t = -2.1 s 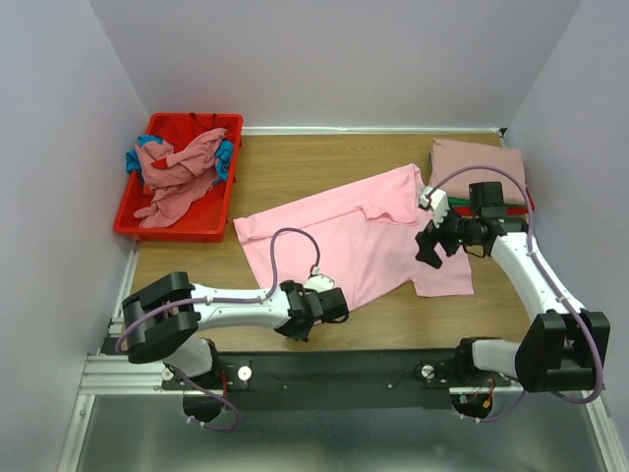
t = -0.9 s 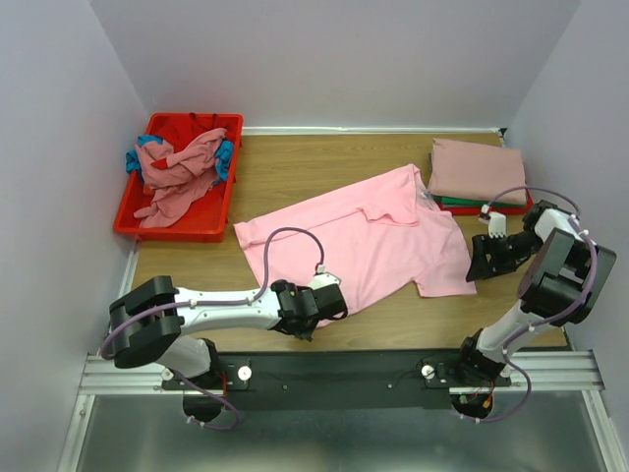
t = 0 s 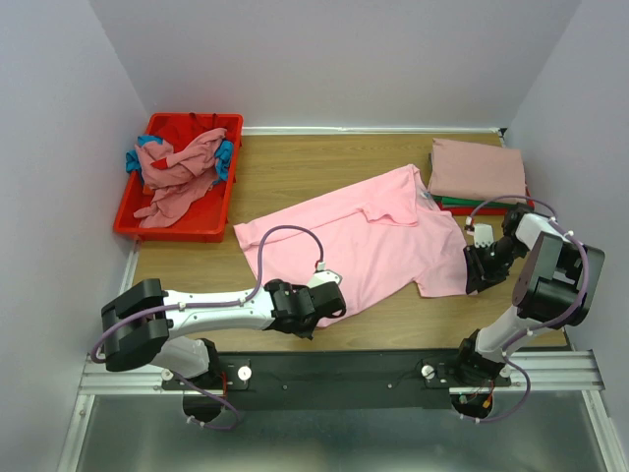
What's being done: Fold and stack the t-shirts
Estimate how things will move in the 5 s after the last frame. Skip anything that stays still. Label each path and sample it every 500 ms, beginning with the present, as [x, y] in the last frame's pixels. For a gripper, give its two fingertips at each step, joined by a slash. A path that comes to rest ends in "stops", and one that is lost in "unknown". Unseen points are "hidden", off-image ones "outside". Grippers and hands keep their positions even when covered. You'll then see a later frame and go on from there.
light pink t-shirt: [355, 241] [355, 241] [355, 241] [354, 242] [353, 242] [351, 244] [349, 247] [348, 249] stops
robot's left gripper: [304, 328]/[304, 328] [304, 328]/[304, 328] [305, 329]/[305, 329] [304, 332]/[304, 332] [305, 333]/[305, 333] [305, 335]/[305, 335] [304, 341]/[304, 341] [300, 349]/[300, 349] [305, 350]/[305, 350] [308, 341]/[310, 343] [313, 333]/[325, 335]
robot's right gripper: [467, 292]/[476, 290] [470, 291]/[470, 291] [473, 278]/[473, 278] [471, 262]/[471, 262] [470, 254]/[470, 254] [467, 246]/[467, 246] [462, 241]/[462, 241] [455, 234]/[455, 234] [454, 229]/[454, 229] [450, 225]/[450, 225] [448, 226]/[448, 226]

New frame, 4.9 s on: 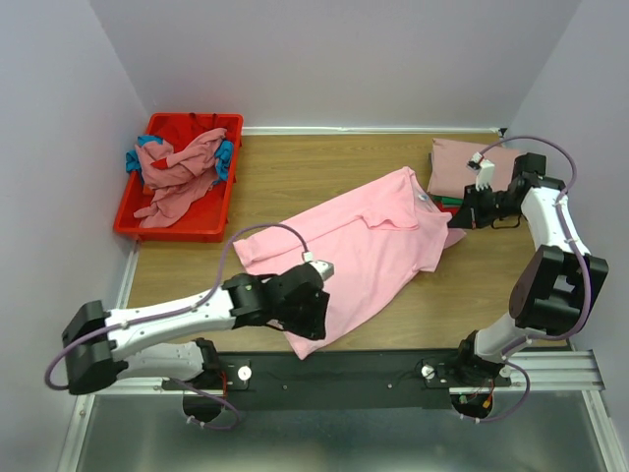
robot's left gripper: [312, 332]/[324, 337] [305, 359]/[313, 356] [298, 365]/[309, 360] [295, 354]/[304, 348] [294, 355]/[303, 351] [302, 352]/[302, 352] [305, 339]/[305, 339] [300, 329]/[300, 329] [297, 331]/[297, 331] [297, 323]/[297, 323] [287, 321]/[287, 321]
robot's right gripper: [449, 224]/[449, 224] [444, 230]/[444, 230] [443, 230]/[443, 230] [443, 230]/[443, 230] [443, 230]/[443, 230] [443, 230]/[443, 230] [442, 230]/[442, 230] [444, 211]/[444, 211] [442, 204]/[442, 204] stops

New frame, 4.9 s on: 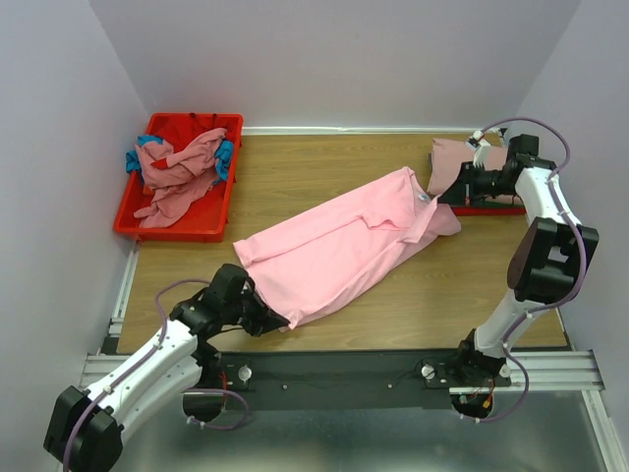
robot's left gripper: [288, 321]/[288, 321] [281, 314]/[281, 314] [275, 304]/[275, 304] [272, 297]/[272, 297] [267, 295]/[267, 295] [265, 286]/[265, 286] [262, 286]/[262, 286] [259, 282]/[259, 282] [257, 277]/[257, 277] [253, 274]/[253, 274] [241, 267]/[247, 260]
robot's right gripper: [438, 200]/[438, 200] [439, 199]/[439, 199] [433, 195]/[433, 195] [429, 192]/[429, 192] [428, 192]/[428, 192] [427, 192]/[427, 192] [423, 192]/[423, 192] [422, 189]/[422, 189] [419, 186]/[419, 186] [413, 187]/[413, 187] [412, 187]/[412, 187]

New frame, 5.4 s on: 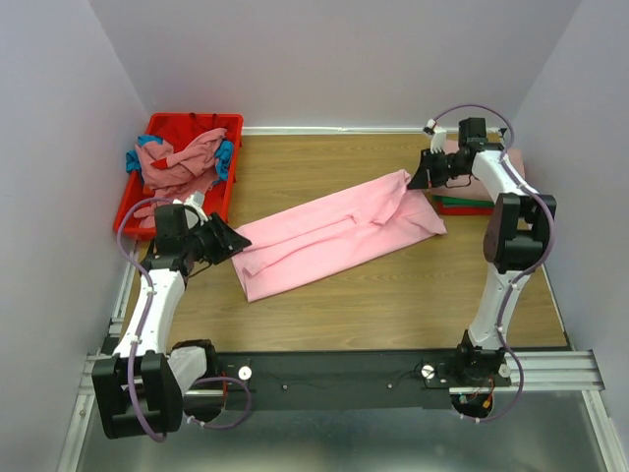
robot's left gripper: [242, 247]/[250, 241] [243, 247]/[251, 244] [243, 250]/[252, 247] [243, 252]/[252, 250] [244, 254]/[252, 251] [242, 251]/[251, 249] [242, 250]/[251, 248] [242, 250]/[251, 248] [266, 266]/[267, 266] [265, 271]/[265, 271] [259, 269]/[259, 269]
robot's right gripper: [407, 187]/[407, 187] [405, 184]/[405, 184] [397, 185]/[397, 185] [386, 183]/[388, 182] [380, 174]/[387, 172] [389, 186]/[391, 186] [380, 204]/[380, 204] [347, 196]/[347, 196] [349, 219]/[351, 214] [359, 231]/[361, 226] [366, 226]/[368, 221]

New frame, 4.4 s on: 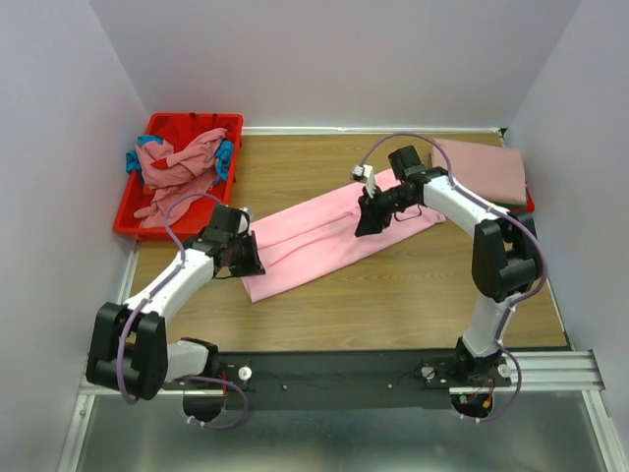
light pink t-shirt: [335, 233] [335, 233] [335, 233] [335, 233] [335, 233] [335, 233] [335, 236] [333, 243] [328, 268] stops
robot's left gripper: [264, 271]/[264, 271] [261, 276]/[261, 276] [257, 260]/[257, 260] [247, 233]/[255, 233] [220, 196]/[245, 194] [146, 182]/[185, 172] [138, 188]/[178, 178] [142, 187]/[182, 178] [208, 172]/[242, 170] [293, 156]/[316, 159] [348, 187]/[365, 191]
robot's right gripper: [355, 234]/[358, 229] [366, 227]/[368, 221] [369, 224]/[372, 219] [382, 216]/[385, 210] [361, 246]/[363, 228] [281, 311]/[274, 287] [264, 297]/[262, 282] [274, 321]/[274, 321] [305, 355]/[290, 331] [392, 226]/[405, 202] [420, 225]/[441, 207]

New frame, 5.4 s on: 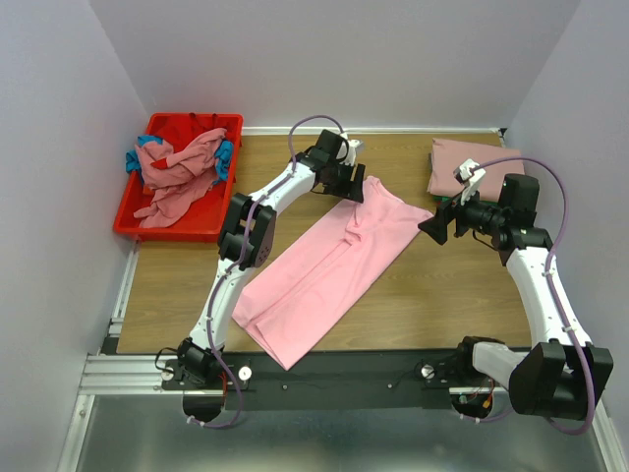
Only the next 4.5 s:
light pink t-shirt: [327, 269] [328, 270] [310, 265] [298, 257] [299, 257] [299, 257] [303, 250] [325, 224] stops
robot's left gripper: [346, 197]/[361, 201] [358, 204]/[359, 204] [318, 192]/[318, 192] [297, 172]/[306, 168] [237, 139]/[264, 141] [210, 191]/[239, 193] [204, 185]/[235, 187] [212, 184]/[247, 189] [244, 194]/[270, 202] [277, 263]/[296, 261]
robot's right gripper: [420, 224]/[440, 206] [420, 224]/[441, 205] [421, 224]/[442, 206] [412, 226]/[429, 214] [370, 200]/[382, 200] [361, 193]/[368, 195] [364, 187]/[364, 187] [376, 157]/[381, 158] [377, 160]/[396, 154] [375, 253]/[387, 226]

